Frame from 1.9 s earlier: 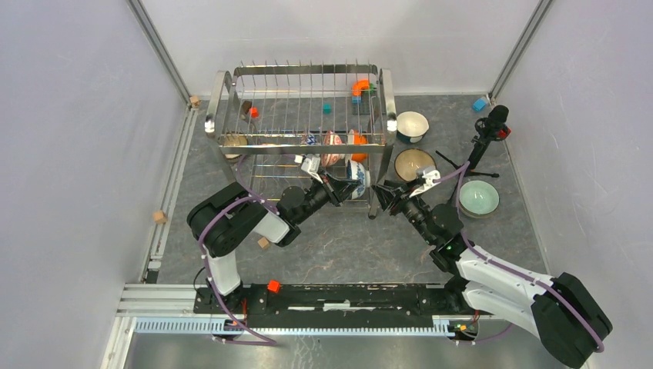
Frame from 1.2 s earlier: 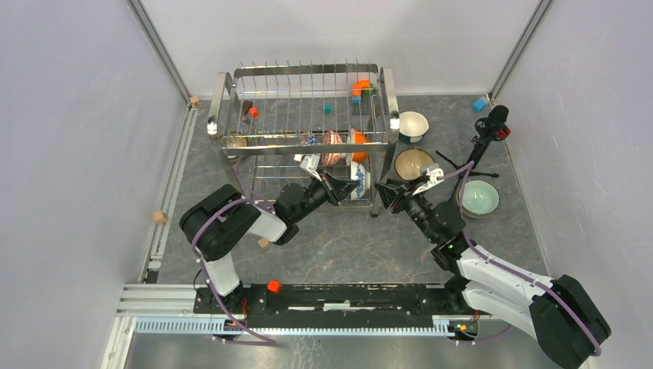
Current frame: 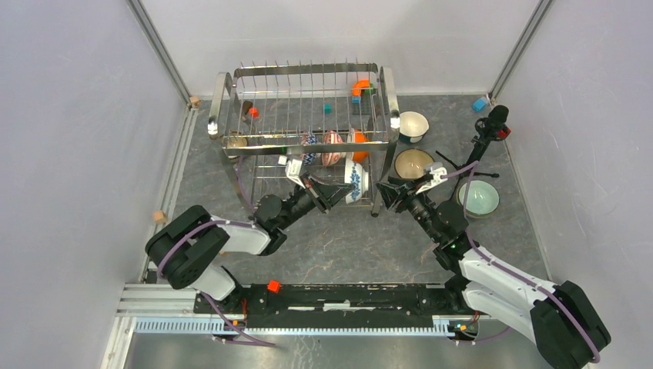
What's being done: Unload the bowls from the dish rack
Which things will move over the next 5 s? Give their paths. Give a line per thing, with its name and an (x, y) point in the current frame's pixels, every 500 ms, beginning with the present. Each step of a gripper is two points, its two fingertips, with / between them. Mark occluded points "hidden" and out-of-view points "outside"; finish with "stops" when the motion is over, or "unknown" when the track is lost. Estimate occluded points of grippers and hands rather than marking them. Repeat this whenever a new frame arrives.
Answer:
blue-and-white floral bowl: (355, 181) (352, 200) (338, 217) (334, 227) (329, 238) (329, 249) (333, 255) (335, 260) stops
robot's left gripper: (354, 184)/(354, 184) (351, 203)/(351, 203) (340, 220)/(340, 220) (340, 249)/(340, 249) (331, 253)/(331, 253) (336, 271)/(336, 271) (336, 276)/(336, 276) stops
robot's right gripper: (379, 181)/(389, 176) (377, 186)/(395, 178) (381, 197)/(399, 187) (387, 223)/(404, 212) (386, 237)/(400, 227) (381, 240)/(395, 231) (361, 258)/(375, 245) (356, 254)/(370, 244) (352, 256)/(364, 247) (350, 258)/(358, 252) (350, 256)/(352, 254)

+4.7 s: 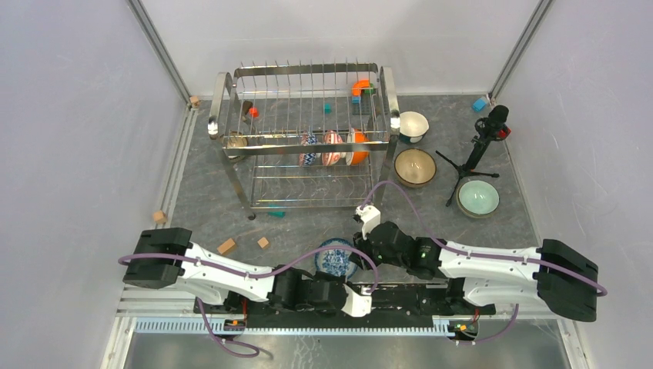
blue-and-white floral bowl: (336, 259) (338, 261) (345, 264) (351, 265) (353, 265) (350, 264) (346, 262) (339, 260) (312, 245) (277, 223) (252, 217)
robot's left gripper: (338, 279)/(338, 279) (341, 275)/(341, 282) (342, 252)/(349, 284) (321, 244)/(343, 268) (309, 259)/(334, 259) (316, 262)/(336, 260) (323, 262)/(330, 261) (324, 261)/(324, 261) (294, 242)/(294, 242) (254, 224)/(254, 224) (230, 221)/(230, 221)
robot's right gripper: (350, 257)/(354, 253) (351, 255)/(352, 254) (358, 255)/(358, 254) (366, 253)/(366, 253) (368, 252)/(368, 252) (365, 251)/(365, 251) (361, 250)/(361, 250) (351, 253)/(360, 248) (352, 256)/(368, 241) (357, 269)/(372, 251) (354, 271)/(369, 252)

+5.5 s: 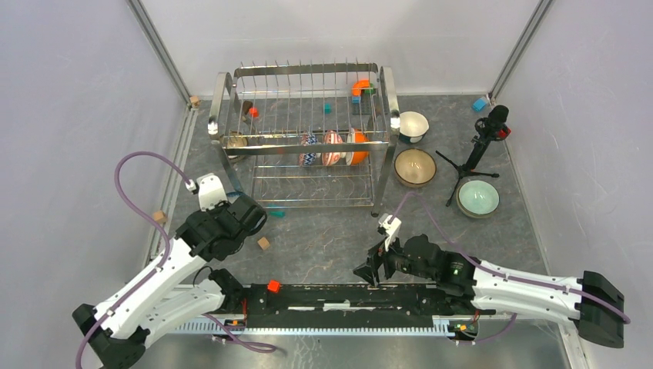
blue-and-white floral bowl: (240, 212) (224, 208) (212, 205) (198, 192) (205, 183) (210, 177) stops
robot's left gripper: (216, 219)/(216, 219) (203, 219)/(203, 219) (195, 220)/(195, 220) (182, 211)/(182, 211) (197, 194)/(197, 194) (203, 193)/(203, 193) (205, 194)/(205, 194) (206, 197)/(207, 193) (199, 193)/(203, 179) (204, 198)/(213, 179) (226, 229)/(238, 212)
robot's right gripper: (354, 270)/(368, 252) (354, 269)/(368, 252) (354, 268)/(368, 251) (357, 272)/(370, 254) (359, 271)/(372, 254) (359, 270)/(373, 254) (360, 270)/(374, 254) stops

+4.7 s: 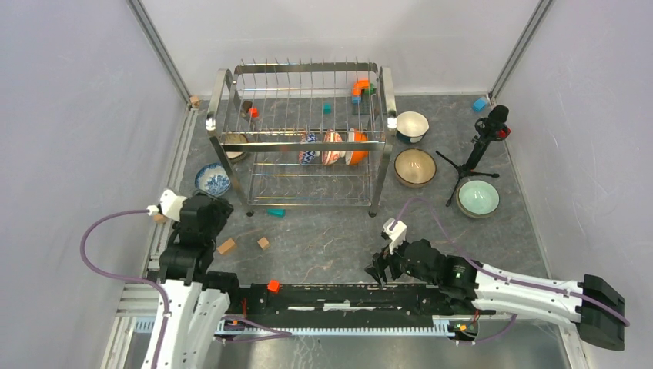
robot's left gripper: (212, 219)/(224, 201) (237, 230)/(249, 216) (249, 221)/(262, 210) (272, 218)/(290, 214) (293, 207)/(315, 210) (293, 176)/(311, 176) (300, 165)/(315, 167) (299, 150)/(315, 152) (302, 146)/(315, 148) (307, 146)/(315, 147) (309, 145)/(315, 147)
robot's right gripper: (365, 268)/(381, 251) (361, 268)/(376, 250) (363, 260)/(381, 243) (366, 252)/(385, 236) (368, 243)/(388, 229) stops

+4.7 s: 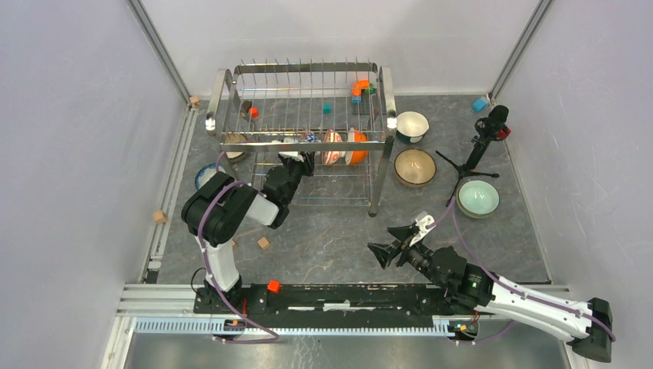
blue patterned bowl with red interior: (309, 148) (311, 149) (312, 150) (313, 152) (308, 159) (303, 168) (301, 172) stops
robot's left gripper: (308, 146)/(315, 147) (311, 146)/(316, 147) (315, 146)/(319, 147) (316, 150)/(316, 150) (311, 155)/(311, 155) (307, 167)/(307, 167) (305, 173)/(308, 174) (304, 181)/(313, 184) (303, 180)/(320, 187) (313, 179)/(324, 188) (316, 184)/(323, 190)

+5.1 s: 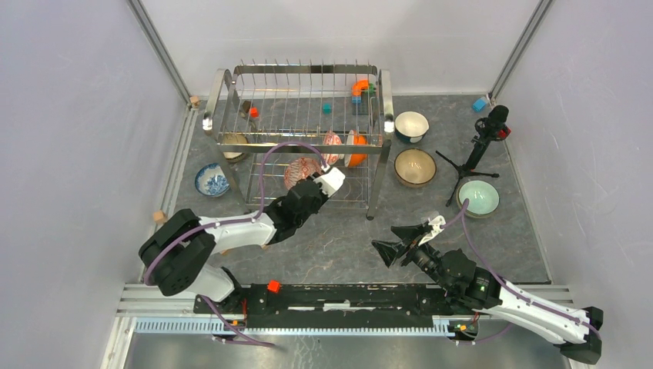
blue patterned bowl with red interior: (303, 174) (303, 174) (290, 169) (287, 178) (306, 223) (319, 245) (326, 255) (329, 258) (331, 261) stops
robot's left gripper: (317, 184)/(322, 189) (320, 187)/(320, 187) (313, 175)/(313, 175) (311, 186)/(311, 186) (320, 229)/(320, 229) (333, 266)/(333, 266) (338, 280)/(338, 280) (340, 280)/(340, 282) (339, 269)/(345, 293) (321, 248)/(344, 270) (298, 260)/(319, 260)
robot's right gripper: (373, 241)/(390, 228) (373, 241)/(390, 228) (373, 241)/(390, 228) (373, 241)/(390, 228) (373, 247)/(391, 233) (372, 254)/(391, 239) (372, 257)/(390, 242) (369, 257)/(387, 242) stops

